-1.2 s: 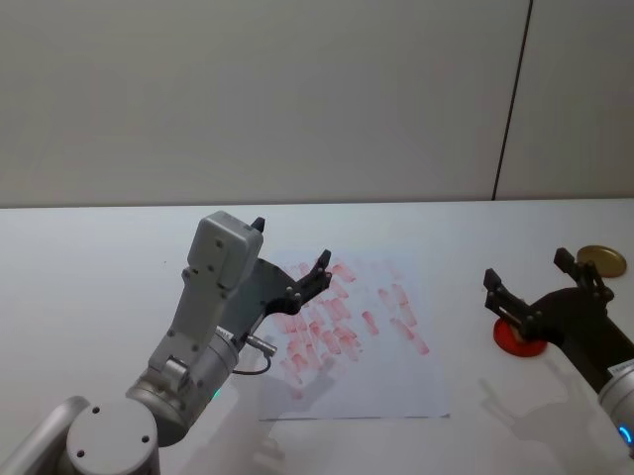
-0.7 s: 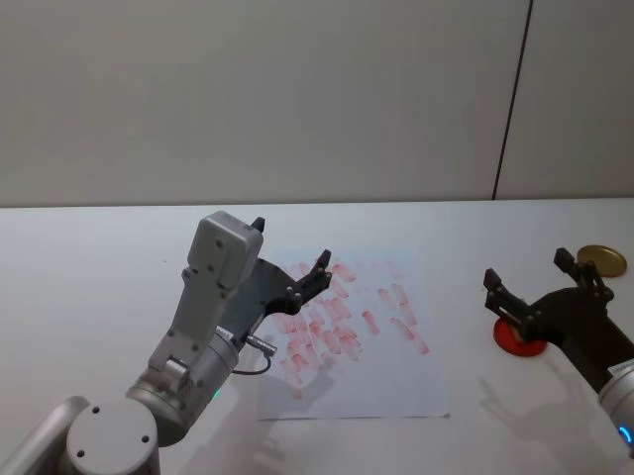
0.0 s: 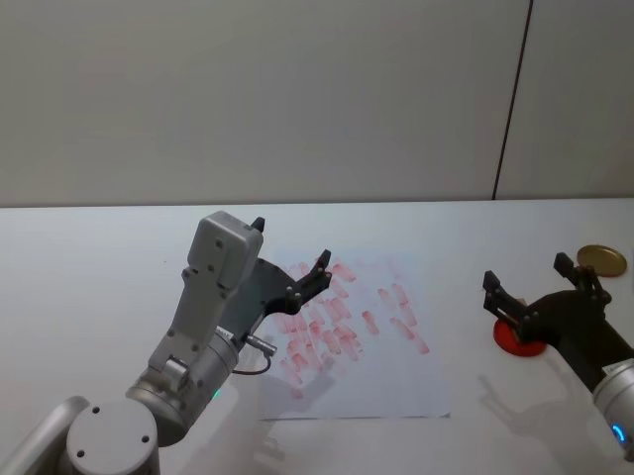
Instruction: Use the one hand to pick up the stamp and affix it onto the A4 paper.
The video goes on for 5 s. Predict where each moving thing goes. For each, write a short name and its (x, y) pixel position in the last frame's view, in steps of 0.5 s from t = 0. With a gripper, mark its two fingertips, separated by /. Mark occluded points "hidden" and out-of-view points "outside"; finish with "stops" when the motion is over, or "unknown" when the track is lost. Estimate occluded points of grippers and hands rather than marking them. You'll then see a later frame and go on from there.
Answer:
wooden stamp: (519, 322) (519, 322) (519, 322) (519, 322) (518, 322) (519, 323) (523, 326) (523, 312) (502, 278) (458, 277) (415, 308)
robot's right gripper: (485, 278)/(550, 259) (490, 290)/(556, 281) (496, 299)/(560, 293) (489, 304)/(550, 299) (496, 305)/(530, 302) (509, 311)/(523, 310) (511, 318)/(525, 318) (510, 305)/(525, 304) (489, 255)/(504, 252) (435, 262)/(449, 259) (387, 308)/(400, 304)

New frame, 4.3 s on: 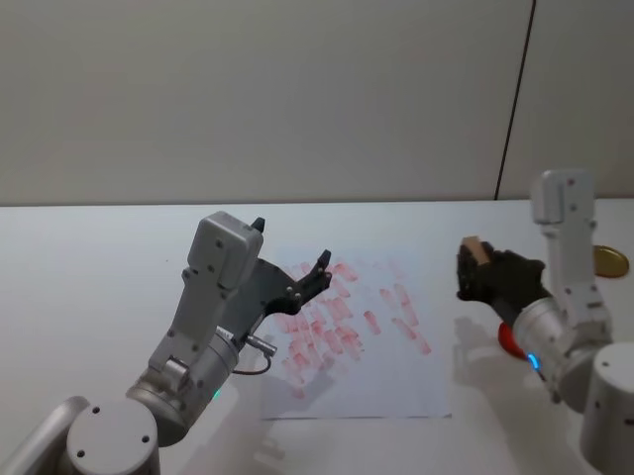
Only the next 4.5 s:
wooden stamp: (475, 264) (432, 295) (389, 326) (377, 335) (377, 335) (413, 326) (456, 314) (500, 301) (520, 317) (525, 328)
robot's right gripper: (458, 250)/(473, 247) (402, 290)/(416, 287) (372, 324)/(385, 320) (364, 336)/(377, 333) (364, 341)/(376, 337) (368, 305)/(382, 301) (416, 254)/(431, 251) (483, 282)/(498, 281) (509, 311)/(524, 311) (498, 309)/(538, 308)

